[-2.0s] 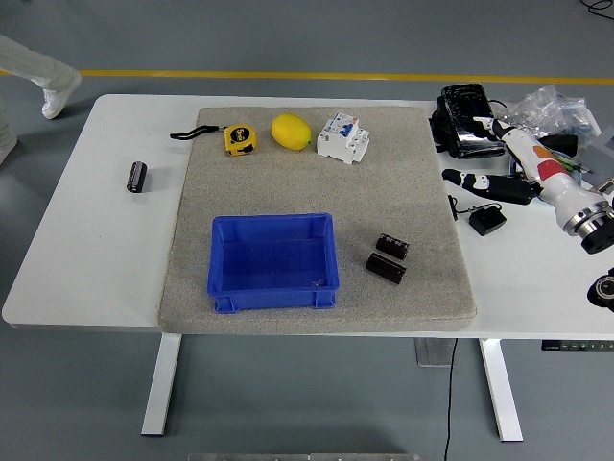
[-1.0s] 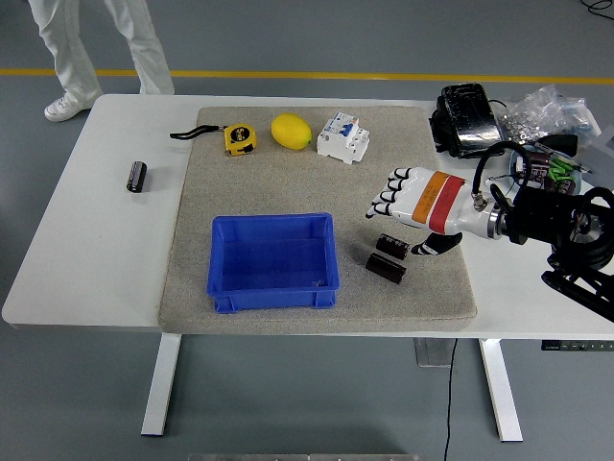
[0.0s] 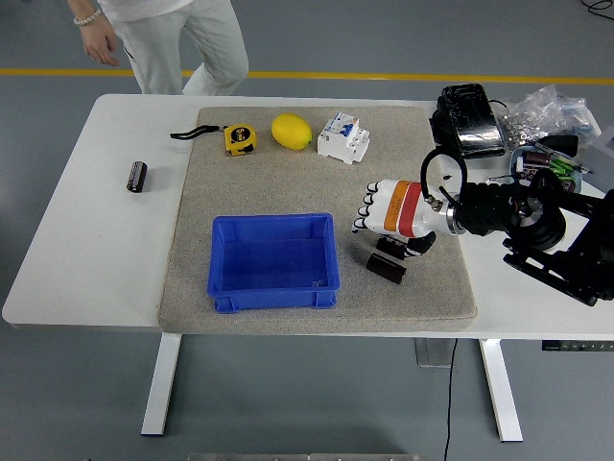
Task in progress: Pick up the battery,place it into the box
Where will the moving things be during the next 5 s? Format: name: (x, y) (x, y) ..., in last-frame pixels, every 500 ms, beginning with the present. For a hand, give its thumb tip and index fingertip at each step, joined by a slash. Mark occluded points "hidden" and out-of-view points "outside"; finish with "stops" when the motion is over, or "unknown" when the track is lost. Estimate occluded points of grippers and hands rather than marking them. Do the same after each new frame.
right robot hand: (405, 254)/(353, 231) (410, 254)/(363, 231) (413, 259)/(368, 236) (413, 264)/(370, 240) (409, 263)/(376, 241) (404, 260)/(374, 241) (404, 257)/(378, 235) (404, 235)/(393, 203) (378, 205)/(401, 163) (383, 221)/(414, 190) (373, 233)/(391, 201)
human hand with bracelet on the left: (114, 48)/(117, 64) (135, 45)/(133, 60) (179, 39)/(175, 54) (203, 38)/(200, 52) (172, 56)/(170, 67) (152, 70)/(150, 80) (160, 64)/(156, 74) (219, 49)/(215, 60) (233, 47)/(229, 56) stops
human hand with watch on the right: outside outside (364, 11)/(368, 20) (360, 13)/(365, 23) (343, 14)/(348, 25) (323, 14)/(328, 25) (344, 33)/(351, 44) (398, 65)/(404, 77) (411, 74)/(415, 82) stops

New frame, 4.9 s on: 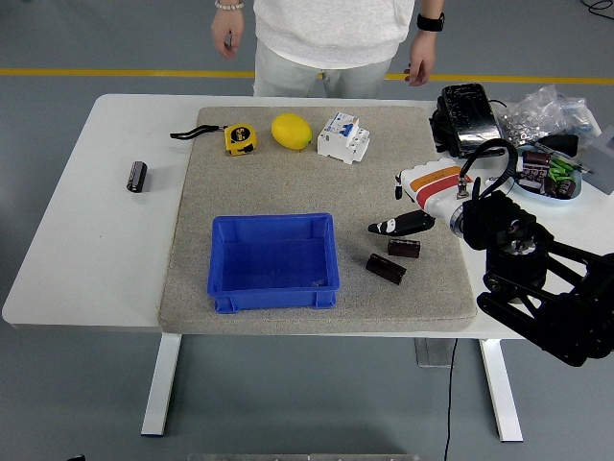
long black cylindrical battery: (386, 269) (386, 269) (386, 269) (386, 269) (386, 269) (386, 269) (386, 269) (373, 263) stops
right robot hand: (368, 228)/(397, 198) (393, 255)/(366, 215) (391, 231)/(357, 218) (399, 241)/(369, 230) (418, 250)/(385, 237) (425, 251)/(406, 228) (418, 261)/(400, 223) (415, 267)/(389, 224) (417, 270)/(389, 228) (410, 267)/(382, 226) (409, 264)/(381, 224)
human hand with bracelet on the left: (235, 49)/(232, 59) (232, 47)/(228, 57) (229, 47)/(226, 56) (226, 44)/(224, 54) (210, 58)/(208, 66) (221, 55)/(218, 64) (233, 55)/(230, 63) (229, 62)/(226, 70) (205, 68)/(203, 76) (212, 63)/(212, 72) (233, 33)/(234, 47)
human hand with watch on the right: (412, 77)/(414, 85) (405, 77)/(408, 86) (403, 75)/(407, 85) (402, 66)/(404, 74) (380, 198)/(423, 217) (388, 227)/(430, 244) (349, 243)/(382, 270) (333, 234)/(358, 262) (329, 156)/(354, 178) (372, 65)/(384, 79) (406, 28)/(411, 37)

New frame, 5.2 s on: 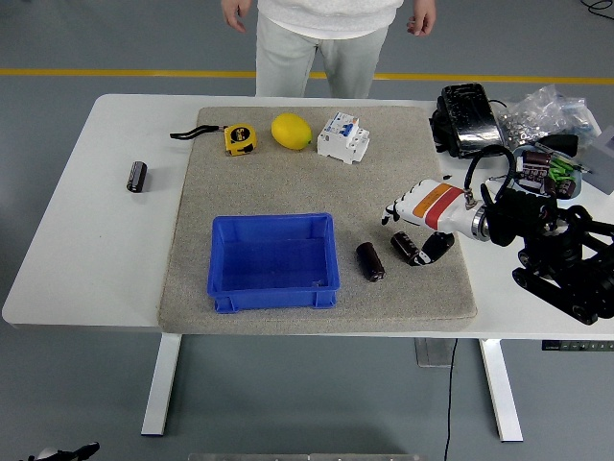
short black cylindrical battery: (406, 248) (406, 248) (408, 249) (411, 250) (413, 251) (413, 251) (401, 250) (345, 239) (299, 247) (293, 250) (289, 277)
right robot hand: (411, 263)/(383, 224) (413, 263)/(393, 231) (416, 266)/(396, 234) (418, 267)/(399, 235) (421, 267)/(403, 236) (420, 267)/(401, 236) (409, 266)/(390, 234) (355, 256)/(332, 223) (314, 264)/(285, 231) (308, 262)/(279, 228) (302, 266)/(271, 225)
left robot hand: (98, 446)/(69, 459) (100, 444)/(77, 459) (101, 445)/(78, 459) (103, 443)/(82, 459) (104, 440)/(86, 459) (103, 440)/(85, 459) (98, 442)/(77, 459) outside outside (90, 447)/(63, 459) (90, 446)/(64, 459)
human hand with bracelet on the left: (243, 15)/(243, 32) (233, 8)/(233, 16) outside outside outside outside outside outside outside outside (222, 12)/(222, 23)
human hand with watch on the right: (413, 27)/(418, 35) (375, 8)/(376, 14) outside outside outside outside outside outside outside outside outside

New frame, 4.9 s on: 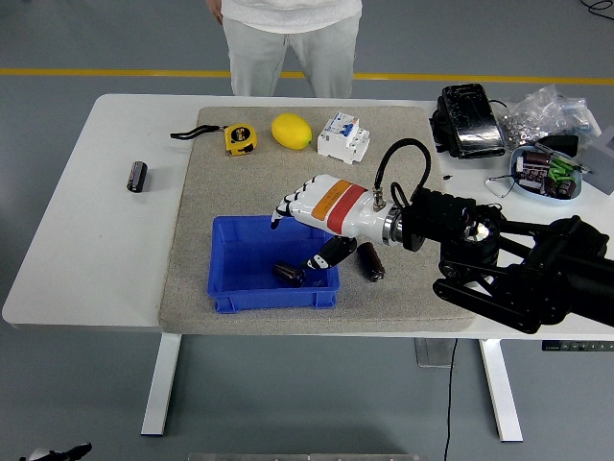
long black cylindrical battery: (370, 261) (370, 261) (370, 261) (370, 261) (370, 261) (370, 261) (371, 262) (375, 259) (377, 235) (344, 232) (307, 257)
right robot hand: (302, 266)/(272, 228) (324, 253)/(289, 207) (364, 252)/(332, 206) (378, 279)/(348, 235) (381, 279)/(353, 236) (378, 281)/(353, 238) (378, 281)/(359, 242) (381, 277)/(366, 241) (379, 251)/(370, 215) (348, 250)/(336, 212) (311, 275)/(287, 231)

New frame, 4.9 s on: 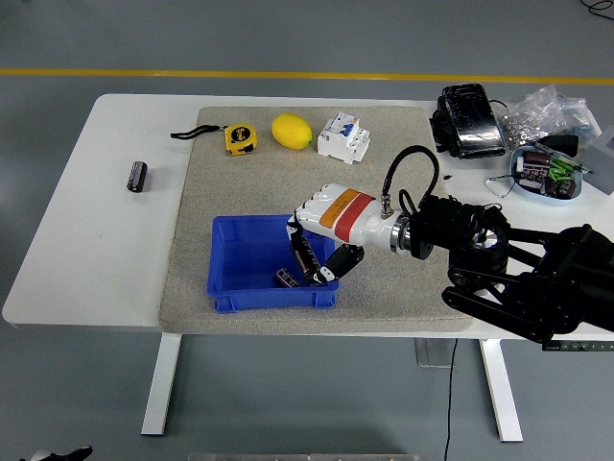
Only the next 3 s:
right robot hand: (313, 279)/(294, 237) (302, 262)/(261, 206) (322, 223)/(293, 161) (369, 189)/(371, 123) (428, 163)/(429, 150) (571, 103)/(529, 110) (586, 98)/(547, 109)
left robot hand: (91, 449)/(62, 459) (92, 445)/(67, 459) (93, 443)/(70, 459) (93, 445)/(69, 459) (96, 449)/(66, 459) (102, 448)/(73, 459) (101, 444)/(77, 459)

